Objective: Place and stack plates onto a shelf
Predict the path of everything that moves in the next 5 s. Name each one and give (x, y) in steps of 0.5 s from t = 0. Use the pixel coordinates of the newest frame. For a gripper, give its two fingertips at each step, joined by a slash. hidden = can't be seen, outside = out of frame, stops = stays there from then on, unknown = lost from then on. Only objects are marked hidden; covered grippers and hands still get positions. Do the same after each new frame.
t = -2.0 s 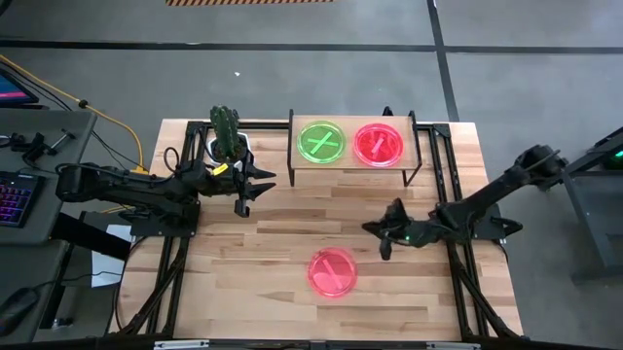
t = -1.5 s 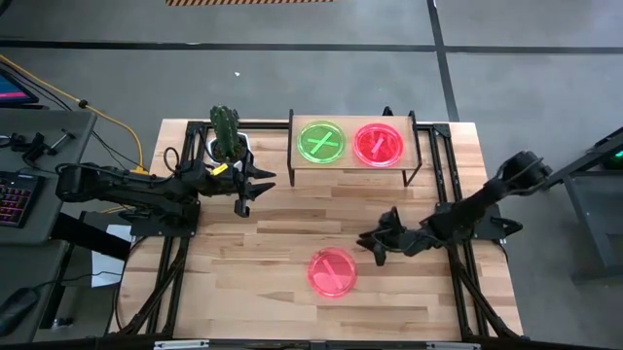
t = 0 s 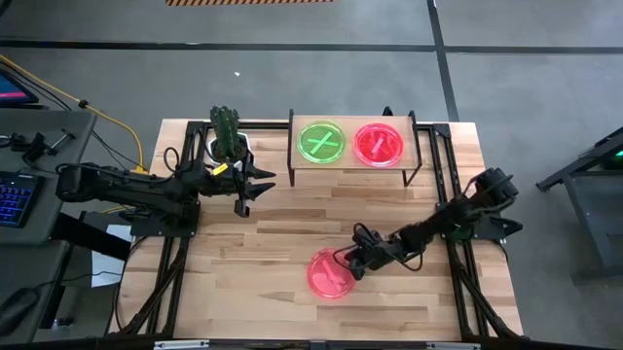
translucent pink plate: (331, 273) (333, 241) (335, 210) (363, 158) (384, 138) (382, 139) (378, 142) (375, 146) stops
robot's right gripper: (346, 259)/(346, 259) (337, 262)/(337, 262) (328, 221)/(328, 221) (384, 147)/(384, 147) (412, 128)/(412, 128) (405, 129)/(405, 129) (399, 133)/(399, 133) (393, 136)/(399, 135) (404, 126)/(413, 123) (380, 161)/(384, 151) (380, 165)/(381, 161)

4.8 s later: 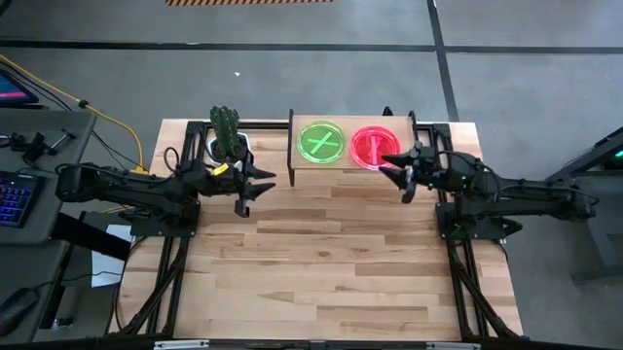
robot's left gripper: (276, 175)/(276, 183) (257, 177)/(257, 177) (258, 199)/(258, 199) (252, 205)/(252, 205) (246, 206)/(246, 206) (245, 211)/(245, 211) stops
robot's right gripper: (379, 167)/(381, 158) (380, 163)/(381, 162) (380, 164)/(380, 163) (380, 165)/(380, 165) (380, 165)/(380, 165) (380, 167)/(380, 167) (402, 171)/(402, 171) (395, 183)/(395, 183) (396, 188)/(396, 188) (391, 195)/(391, 195) (390, 196)/(390, 196)

